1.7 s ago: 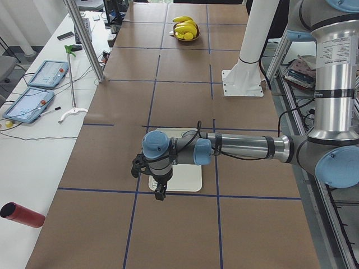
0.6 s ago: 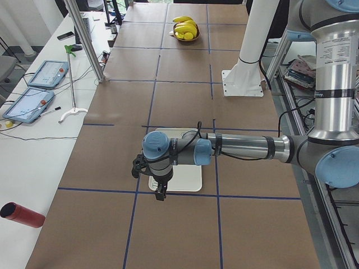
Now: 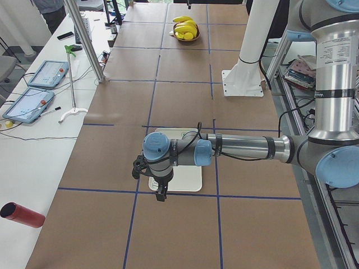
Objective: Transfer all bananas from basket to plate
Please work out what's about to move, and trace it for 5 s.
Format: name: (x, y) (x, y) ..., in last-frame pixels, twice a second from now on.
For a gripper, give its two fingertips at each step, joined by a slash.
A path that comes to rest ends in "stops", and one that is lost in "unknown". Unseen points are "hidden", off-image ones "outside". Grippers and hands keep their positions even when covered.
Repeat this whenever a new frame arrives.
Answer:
large yellow banana: (186, 30) (186, 30) (186, 30) (186, 30) (186, 30) (186, 29) (186, 29) (186, 28) (185, 27) (179, 27) (176, 33)
robot's left gripper: (164, 197)/(169, 178) (164, 198)/(169, 178) (164, 198)/(169, 178) (164, 198)/(169, 178) (164, 199)/(169, 179) (165, 199)/(169, 179) (165, 199)/(169, 179) (164, 198)/(169, 179) (164, 198)/(169, 178) (160, 194)/(166, 175) (141, 180)/(150, 162)
robot's right gripper: (189, 10)/(188, 7) (191, 23)/(191, 18) (194, 30)/(193, 24) (194, 33)/(193, 28) (193, 34)/(192, 30) (192, 34)/(192, 30) (192, 32)/(192, 30) (192, 30)/(192, 28) (191, 24)/(190, 23) (185, 24)/(185, 23) (180, 34)/(180, 34)

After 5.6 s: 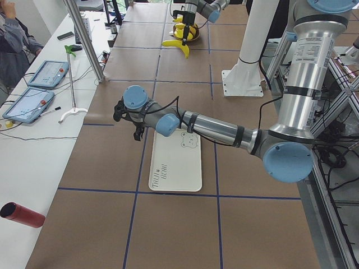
large yellow banana: (177, 45) (178, 49) (180, 54) (181, 58) (181, 58) (181, 58) (180, 59) (178, 59) (166, 73) (163, 101) (164, 137)
robot's left gripper: (141, 135)/(147, 118) (148, 100)/(150, 85) (157, 77)/(156, 62) (168, 66)/(166, 52) (176, 66)/(175, 52) (178, 64)/(177, 55) (178, 62)/(177, 56) (175, 63)/(174, 57) (166, 73)/(165, 66) (153, 103)/(151, 96) (159, 141)/(155, 135)
robot's right gripper: (184, 47)/(184, 48) (187, 56)/(186, 57) (188, 59)/(188, 60) (188, 61)/(188, 62) (188, 60)/(188, 62) (188, 60)/(188, 62) (188, 61)/(188, 62) (186, 57)/(186, 60) (182, 55)/(183, 56) (177, 49)/(180, 47) (173, 40)/(175, 34)

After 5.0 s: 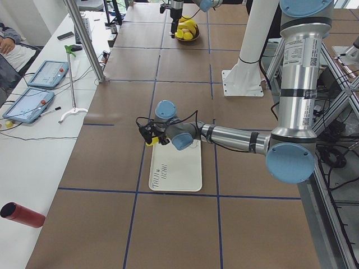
large yellow banana: (164, 138) (167, 152) (170, 166) (170, 174) (169, 175) stops
robot's left gripper: (159, 142)/(156, 136) (167, 167)/(163, 162) (169, 176)/(165, 170) (164, 181)/(161, 175) (161, 186)/(154, 172) (156, 174)/(151, 158) (152, 161)/(149, 144) (151, 159)/(149, 142) stops
robot's right gripper: (173, 40)/(175, 34) (172, 32)/(173, 26) (173, 32)/(174, 25) (173, 31)/(174, 25) (173, 31)/(174, 25) (179, 28)/(179, 22) (188, 25)/(187, 19) (187, 25)/(189, 20) (188, 29)/(190, 24) (190, 31)/(192, 25) (190, 32)/(192, 27)

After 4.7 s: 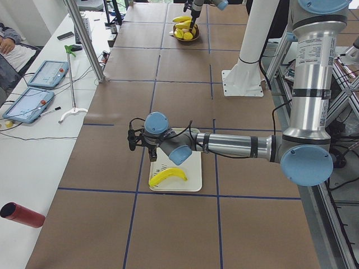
slender yellow banana: (186, 26) (186, 26) (185, 24) (183, 22) (181, 25) (179, 38) (178, 49) (177, 52) (176, 56) (175, 59) (175, 60)
robot's left gripper: (151, 158)/(150, 141) (151, 158)/(150, 141) (151, 158)/(150, 141) (152, 157)/(150, 140) (149, 139)/(147, 123) (148, 110)/(146, 95) (157, 88)/(154, 74) (164, 73)/(161, 59) (170, 68)/(167, 54) (171, 66)/(168, 54) (171, 63)/(169, 58)
robot's right gripper: (190, 32)/(192, 26) (191, 32)/(192, 28) (191, 29)/(192, 27) (190, 23)/(191, 22) (183, 26)/(183, 25) (181, 40)/(182, 40) (184, 54)/(185, 54) (181, 62)/(182, 63) stops

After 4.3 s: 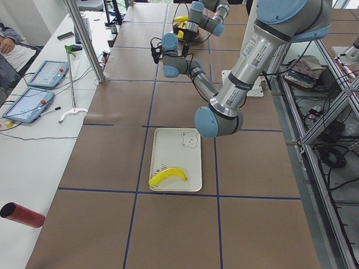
slender yellow banana: (176, 58) (175, 59) (174, 60) (172, 64) (164, 80) (161, 110) (160, 136) (163, 149) (166, 161) (167, 165) (167, 165)
robot's left gripper: (171, 66)/(168, 54) (171, 63)/(169, 57) (171, 63)/(169, 58) (170, 66)/(168, 61) (158, 84)/(156, 79) (150, 111)/(147, 107) (158, 149)/(154, 145) (159, 167)/(156, 163) (159, 172)/(154, 166) (159, 171)/(149, 158) (157, 154)/(150, 139)
robot's right gripper: (181, 64)/(182, 64) (182, 64)/(182, 64) (181, 63)/(182, 63) (177, 59)/(179, 59) (173, 51)/(176, 49) (170, 45)/(173, 41) (168, 38)/(171, 33) (169, 37)/(171, 32) (169, 37)/(171, 32) (169, 36)/(171, 31) (171, 32)/(171, 25)

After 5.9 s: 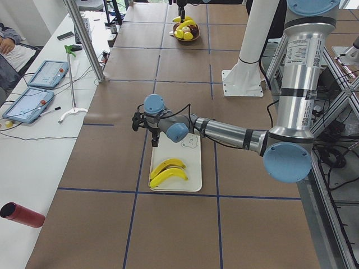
curved yellow banana: (183, 20) (183, 20) (183, 20) (183, 20) (183, 20) (183, 20) (183, 16) (183, 12) (182, 8) (179, 13) (175, 18)
robot's left gripper: (156, 145)/(158, 130) (155, 144)/(158, 128) (155, 144)/(158, 128) (155, 144)/(158, 128) (155, 144)/(158, 129) (156, 144)/(158, 129) (155, 144)/(158, 129) (155, 144)/(158, 129) (155, 144)/(158, 129) (154, 140)/(156, 125) (152, 123)/(153, 108)
robot's right gripper: (182, 24)/(180, 17) (186, 23)/(183, 17) (187, 19)/(184, 13) (186, 21)/(184, 15) (187, 21)/(184, 16) (186, 21)/(185, 17) (186, 21)/(185, 18) (185, 17)/(184, 14) (184, 10)/(183, 8) (182, 10)/(181, 8) (176, 15)/(176, 14)

